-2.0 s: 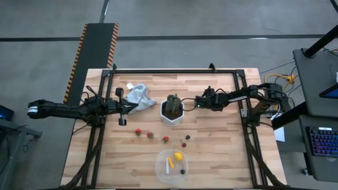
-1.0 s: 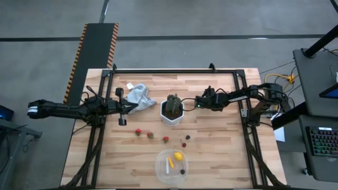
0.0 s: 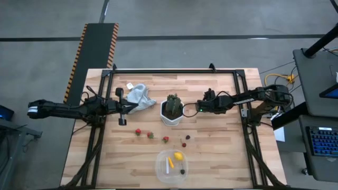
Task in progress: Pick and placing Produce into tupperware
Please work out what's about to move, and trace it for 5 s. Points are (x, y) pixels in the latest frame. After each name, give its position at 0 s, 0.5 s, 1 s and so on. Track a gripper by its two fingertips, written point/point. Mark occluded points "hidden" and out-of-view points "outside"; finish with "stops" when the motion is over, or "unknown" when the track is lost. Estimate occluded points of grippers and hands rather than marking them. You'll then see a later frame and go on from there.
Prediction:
yellow lemon: hidden hidden (201, 120) (189, 138) (178, 153) (177, 163) hidden hidden hidden (178, 165) (179, 165)
robot's right gripper: (203, 102)/(209, 100) (200, 108)/(206, 105) (198, 122)/(202, 116) (185, 143)/(188, 135) (172, 160)/(175, 152) (172, 168)/(175, 161) (175, 169)/(178, 162) (175, 168)/(178, 161) (175, 169)/(178, 160) (173, 165)/(176, 157) (178, 146)/(181, 138)

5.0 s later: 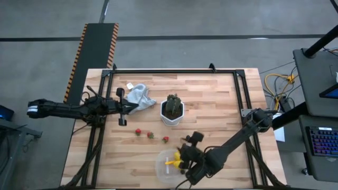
robot's right gripper: (178, 146)/(181, 138) (195, 131)/(200, 125) (199, 144)/(200, 135) (201, 143)/(200, 135) (196, 141)/(193, 134) (191, 140)/(188, 133) (189, 140)/(186, 133) (189, 141)/(186, 134) (188, 139)/(187, 135) (188, 138)/(187, 136) (187, 136)/(186, 134)

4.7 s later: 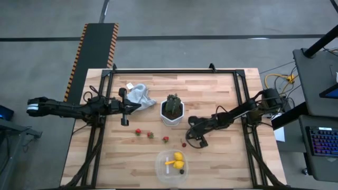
blackberry: (188, 137) (181, 143) (175, 149) (170, 154) (170, 155) (171, 157) (171, 157) (168, 155) stops
orange slice: (171, 163) (171, 163) (171, 163) (171, 163) (171, 163) (171, 163) (170, 167) (168, 175) stops
robot's right gripper: (188, 138)/(187, 136) (186, 138)/(186, 135) (177, 149)/(176, 146) (169, 156)/(168, 154) (172, 159)/(171, 157) (172, 159)/(171, 156) (173, 161)/(171, 157) (173, 156)/(171, 151) (184, 145)/(183, 142) (188, 145)/(186, 140) (186, 147)/(184, 140)

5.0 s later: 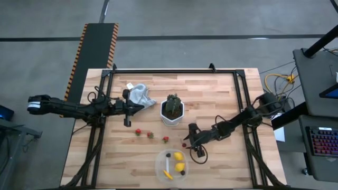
red cherry: (184, 145) (184, 145) (184, 145) (184, 145) (184, 144) (184, 143) (183, 143) (172, 153) hidden hidden hidden
robot's right gripper: (186, 147)/(184, 140) (184, 148)/(183, 141) (184, 148)/(182, 141) (183, 148)/(182, 142) (183, 146)/(183, 144) (184, 146)/(183, 144) (182, 143)/(182, 141) (173, 154)/(173, 152) (165, 162)/(165, 160) (165, 163)/(165, 160) (165, 165)/(164, 158)

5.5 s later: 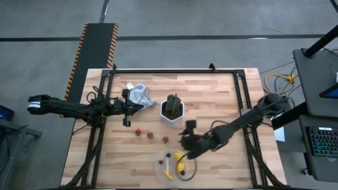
robot's left gripper: (143, 105)/(143, 105) (143, 105)/(143, 105) (142, 103)/(142, 103) (149, 106)/(149, 106) (138, 111)/(139, 113) (136, 125)/(138, 127) (135, 134)/(138, 135) (135, 135)/(137, 137) (135, 134)/(138, 135) stops
robot's right gripper: (178, 140)/(178, 134) (200, 139)/(198, 133) (204, 127)/(203, 121) (198, 116)/(199, 111) (198, 114)/(199, 109) (198, 115)/(199, 111) (198, 119)/(198, 115) stops

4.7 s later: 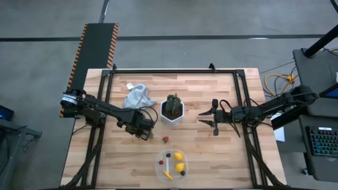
robot's left gripper: (136, 133)/(139, 135) (137, 133)/(140, 135) (137, 135)/(140, 137) (136, 135)/(139, 137) (137, 135)/(139, 136) (138, 136)/(138, 136) (142, 138)/(142, 138) (153, 147)/(153, 147) (163, 160)/(163, 160) (163, 164)/(163, 164) (165, 166)/(165, 166)

